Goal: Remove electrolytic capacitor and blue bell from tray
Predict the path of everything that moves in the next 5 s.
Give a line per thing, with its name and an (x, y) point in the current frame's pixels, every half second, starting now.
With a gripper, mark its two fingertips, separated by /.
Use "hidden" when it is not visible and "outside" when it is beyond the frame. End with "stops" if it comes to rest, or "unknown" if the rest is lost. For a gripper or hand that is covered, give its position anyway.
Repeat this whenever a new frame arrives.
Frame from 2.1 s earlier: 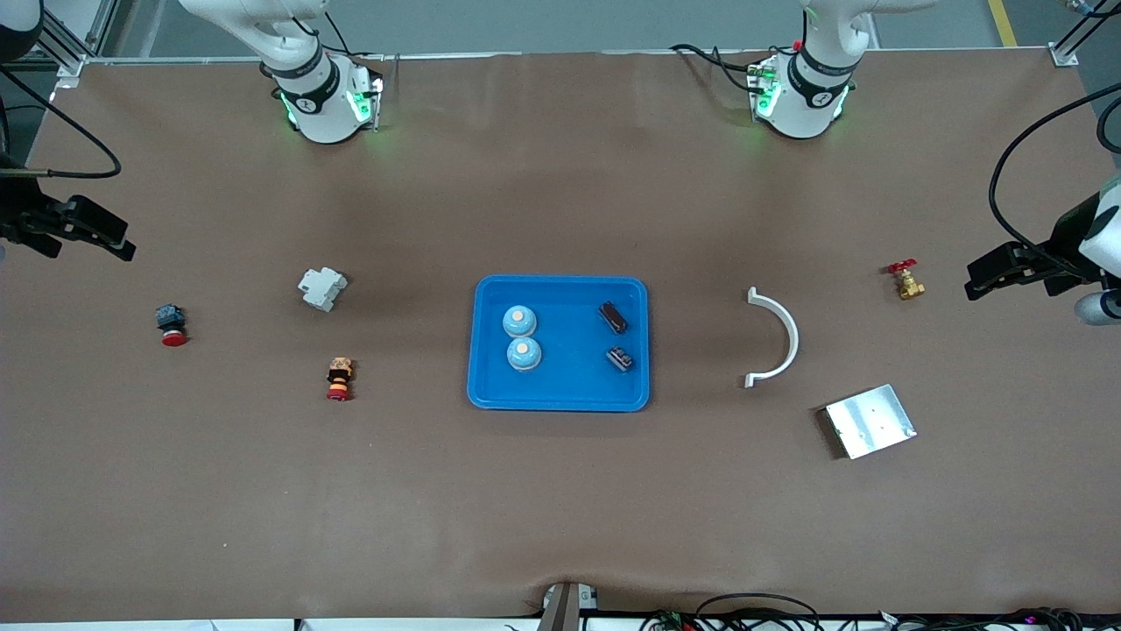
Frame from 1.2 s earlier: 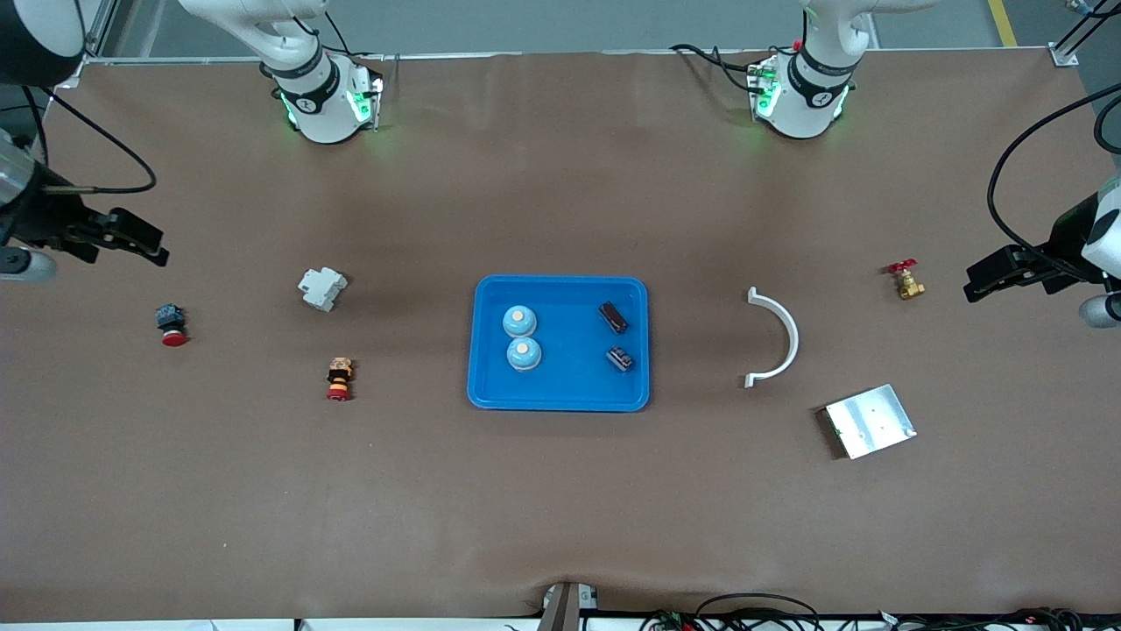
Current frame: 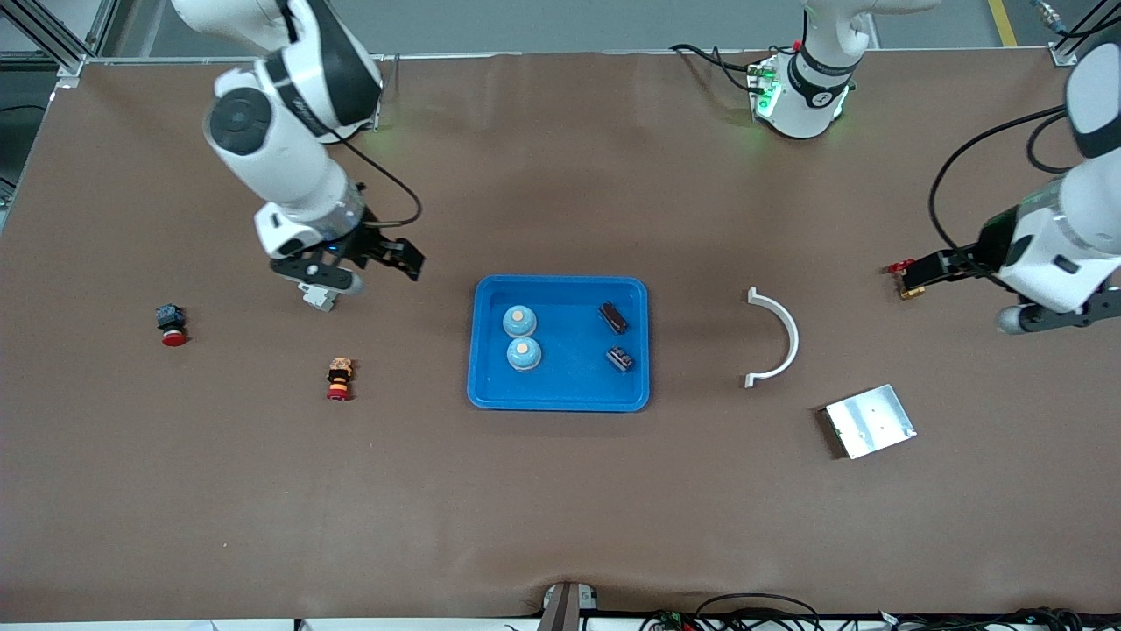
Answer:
blue bell: (518, 321) (518, 321) (518, 321) (518, 321) (518, 321) (518, 321) (518, 321) (519, 320) (508, 324) (461, 325) (396, 312)
robot's left gripper: (905, 286)/(968, 272) (830, 300)/(887, 283) (749, 332)/(799, 306) (680, 347)/(723, 316) (656, 372)/(686, 332) (629, 382)/(651, 338) (615, 384)/(636, 343) (609, 380)/(631, 341) stops
robot's right gripper: (366, 264)/(415, 275) (447, 275)/(490, 288) (490, 287)/(532, 304) (502, 300)/(543, 316) (499, 307)/(540, 323) (501, 310)/(542, 326) (507, 316)/(535, 326) (508, 317)/(536, 327) (494, 320)/(523, 331) (443, 325)/(475, 334) (374, 305)/(407, 310)

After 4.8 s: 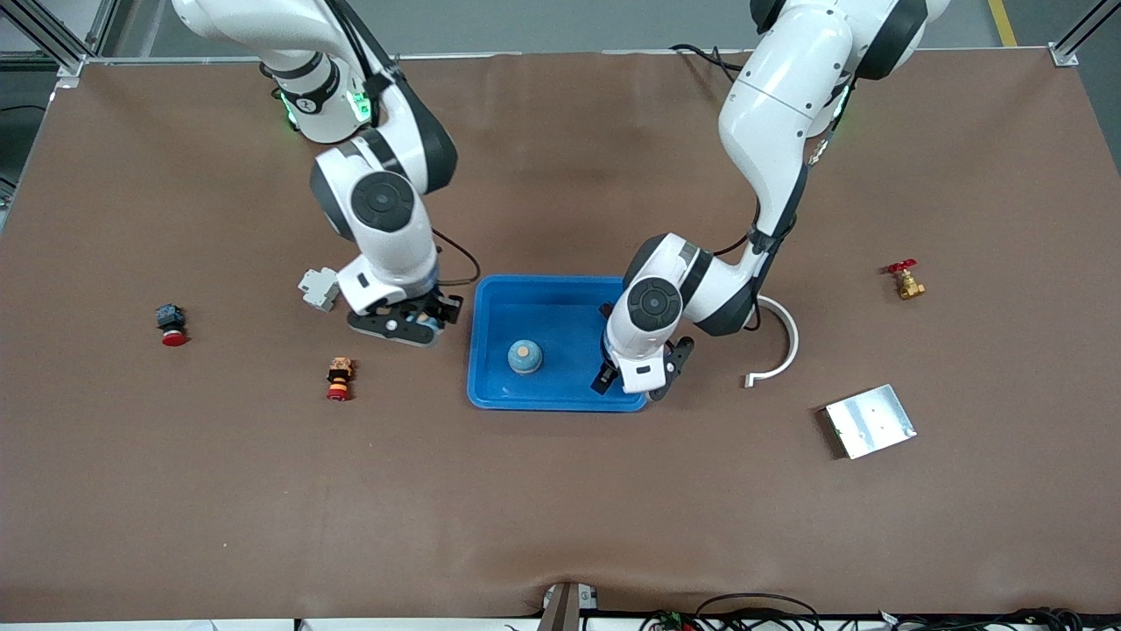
blue bell: (426, 321) (366, 303) (300, 285) (242, 272) (214, 269) (209, 271) (213, 275) (218, 277) (224, 281) stops
black electrolytic capacitor: hidden hidden hidden hidden (636, 375) (666, 369) (696, 355) (720, 342) hidden hidden hidden
robot's left gripper: (606, 379)/(629, 342) (606, 378)/(627, 343) (611, 370)/(619, 357) (610, 377)/(618, 363) (639, 376)/(649, 362) (670, 367)/(684, 356) (711, 351)/(728, 346) (734, 348)/(751, 345) (738, 343)/(755, 343) (742, 340)/(758, 341) (746, 338)/(762, 339)
robot's right gripper: (406, 315)/(439, 322) (339, 295)/(373, 299) (282, 280)/(316, 280) (211, 271)/(244, 266) (199, 270)/(231, 264) (191, 272)/(222, 266) (199, 272)/(229, 267) (201, 276)/(231, 271) (208, 280)/(237, 275) stops

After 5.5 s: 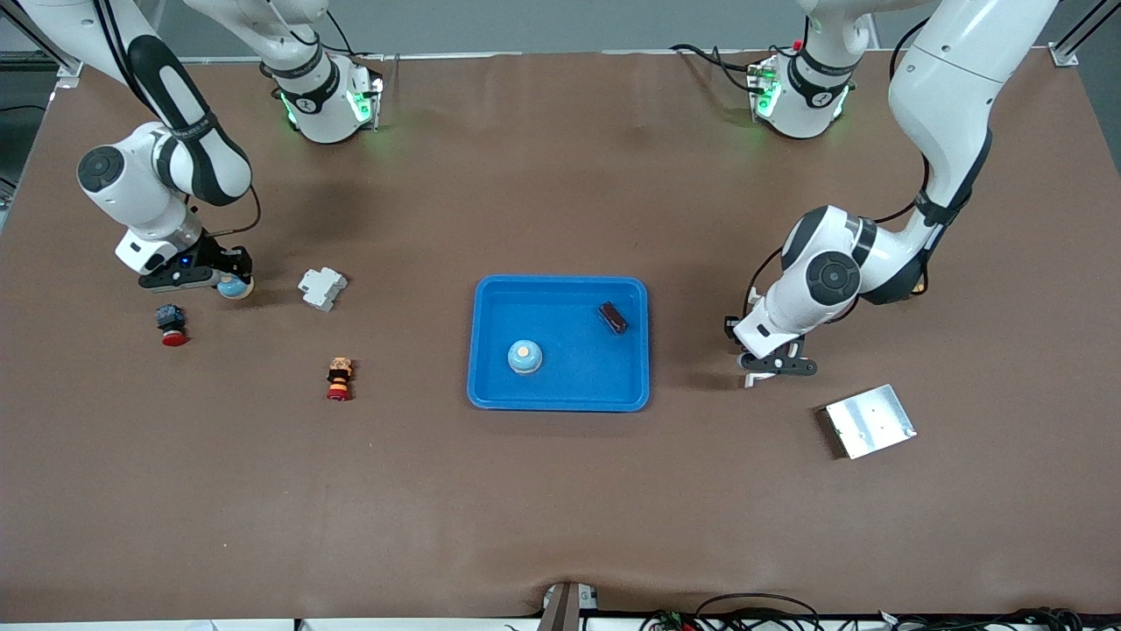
robot's left gripper: (740, 336)/(756, 337) (739, 335)/(754, 337) (733, 335)/(761, 337) (723, 333)/(768, 336) (714, 342)/(759, 337) (698, 350)/(742, 333) (665, 359)/(700, 330) (635, 359)/(665, 325) (604, 344)/(632, 308) stops
robot's right gripper: (217, 284)/(246, 280) (217, 284)/(247, 280) (210, 289)/(254, 283) (236, 297)/(277, 291) (284, 298)/(324, 296) (375, 280)/(416, 285) (427, 273)/(470, 289) (479, 306)/(519, 325) (501, 326)/(541, 345) (503, 337)/(542, 357) (504, 342)/(543, 361)

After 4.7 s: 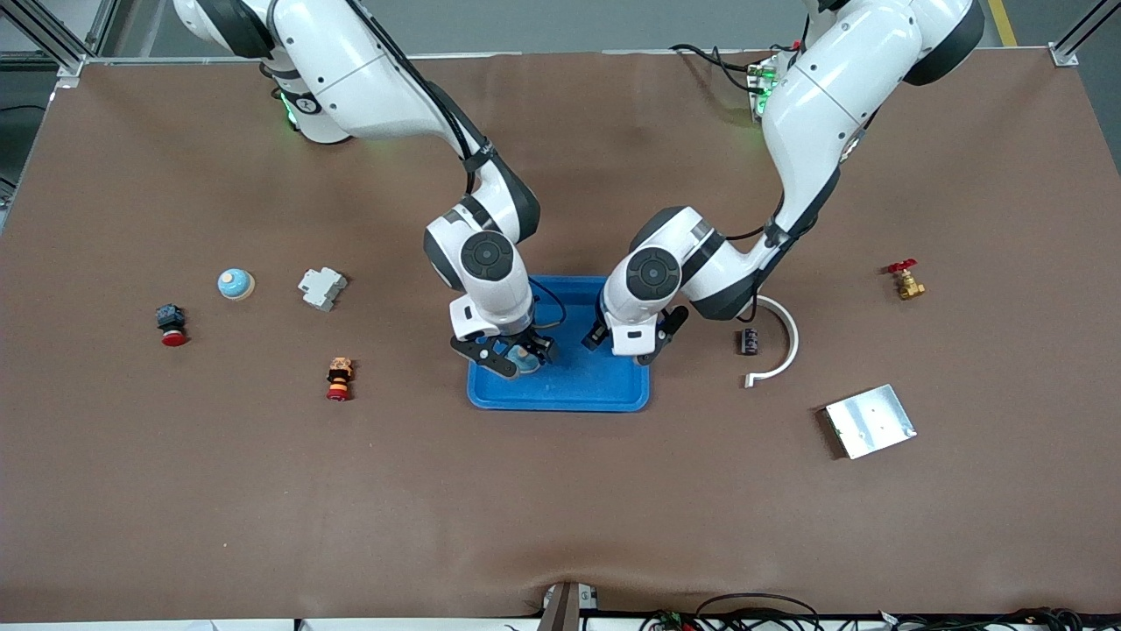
blue bell: (524, 354) (524, 354) (524, 356) (516, 363) (475, 369) (407, 362) (345, 352) (291, 349) (277, 346) stops
dark brown electrolytic capacitor: hidden hidden hidden hidden hidden (680, 347) (730, 346) (785, 338) (809, 336) (815, 338) hidden
robot's left gripper: (597, 336)/(624, 302) (599, 336)/(626, 302) (602, 334)/(621, 311) (608, 332)/(617, 321) (629, 343)/(638, 331) (687, 341)/(701, 332) (732, 342)/(748, 336) (783, 334)/(800, 331) (816, 333)/(834, 332) (810, 341)/(826, 341) (814, 343)/(830, 345)
robot's right gripper: (503, 340)/(543, 359) (504, 342)/(543, 361) (512, 347)/(538, 360) (508, 350)/(535, 363) (465, 362)/(494, 373) (392, 351)/(423, 358) (325, 344)/(356, 346) (275, 345)/(307, 344) (257, 342)/(287, 339) stops

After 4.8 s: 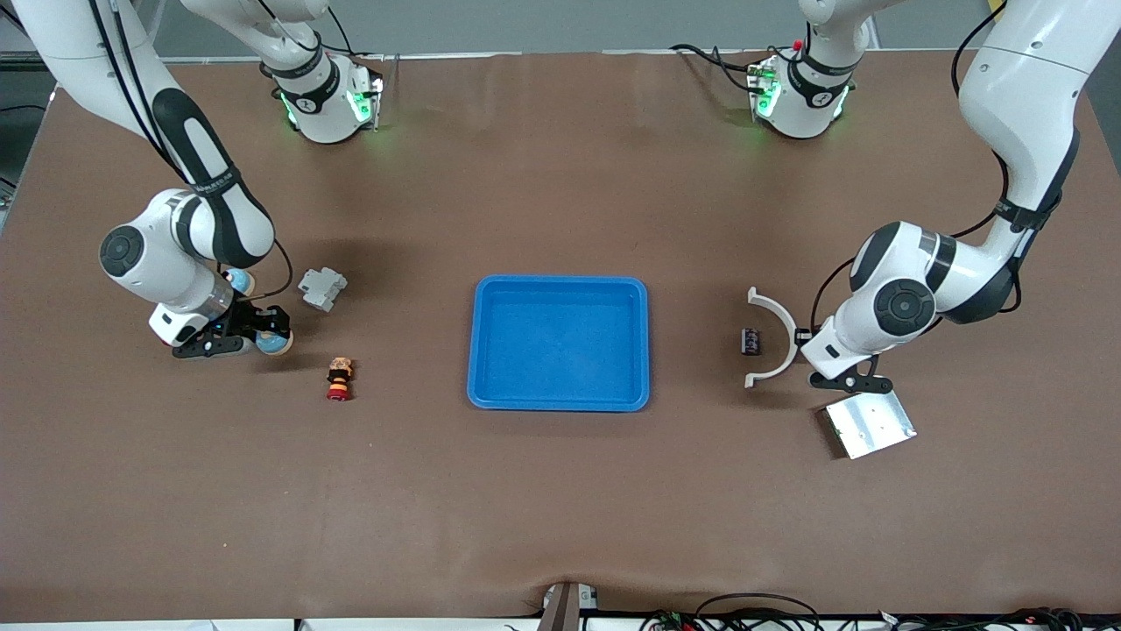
robot's left gripper: (814, 342)/(830, 343) (811, 341)/(827, 343) (809, 341)/(825, 343) (816, 344)/(832, 345) (816, 344)/(832, 345) (806, 341)/(842, 345) (802, 341)/(848, 345) (802, 341)/(848, 345) (807, 340)/(854, 345) (821, 339)/(872, 343) (841, 344)/(895, 341)
robot's right gripper: (258, 337)/(286, 334) (259, 340)/(287, 336) (252, 341)/(294, 335) (249, 341)/(292, 333) (244, 333)/(288, 328) (189, 322)/(242, 321) (126, 307)/(188, 305) (104, 288)/(169, 288) (89, 257)/(155, 258) (74, 249)/(140, 252) (73, 252)/(139, 254)

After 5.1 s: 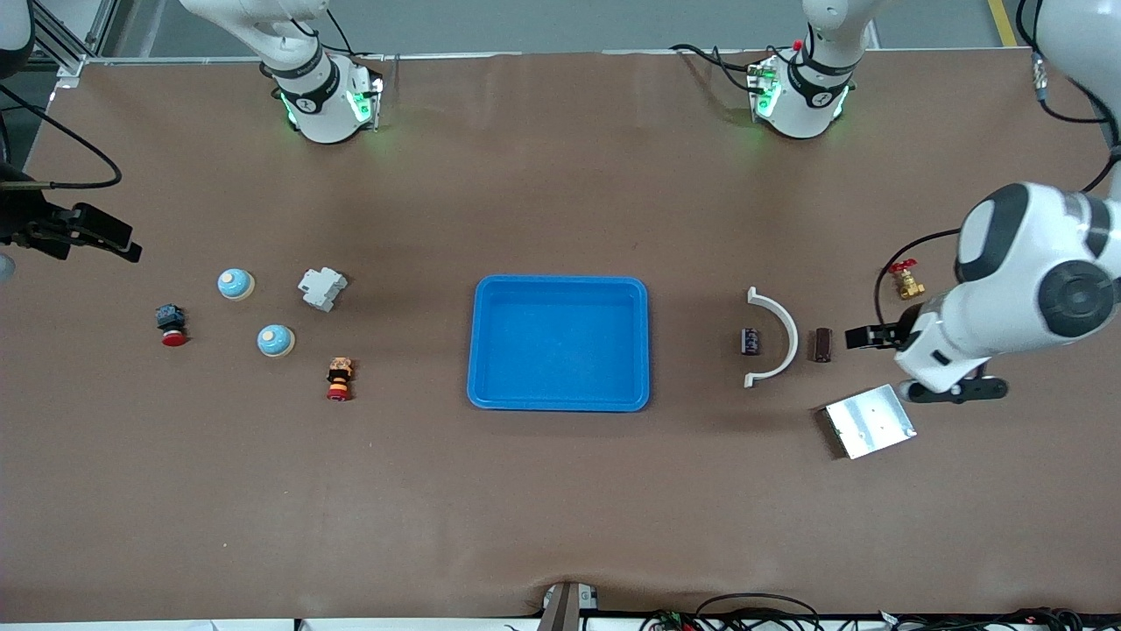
robot's left gripper: (855, 341)/(910, 336) (901, 321)/(959, 309) (942, 299)/(1004, 284) (947, 293)/(1011, 278) (951, 292)/(1015, 277) (951, 298)/(1016, 281) (950, 298)/(1017, 282) (984, 290)/(1053, 278) (970, 286)/(1038, 276) stops
robot's right gripper: (72, 254)/(137, 256) (70, 260)/(136, 262) (73, 262)/(139, 264) (85, 267)/(151, 268) (82, 265)/(148, 266) (85, 266)/(151, 266) (94, 272)/(159, 272) (101, 269)/(164, 270) (107, 270)/(169, 270) (116, 274)/(177, 275) (109, 267)/(171, 269)

